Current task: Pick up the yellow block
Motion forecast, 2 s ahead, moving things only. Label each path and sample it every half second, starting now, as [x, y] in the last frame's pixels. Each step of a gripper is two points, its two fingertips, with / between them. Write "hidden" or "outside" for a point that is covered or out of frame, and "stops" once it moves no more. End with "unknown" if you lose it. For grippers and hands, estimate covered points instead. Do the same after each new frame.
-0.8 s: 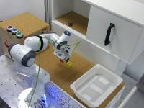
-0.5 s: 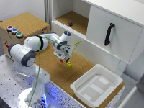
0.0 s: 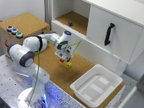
gripper: [67, 58]/[60, 54] [71, 61]/[64, 57] [74, 63]/[67, 60] [74, 64]/[67, 60] [72, 63]/[67, 61]

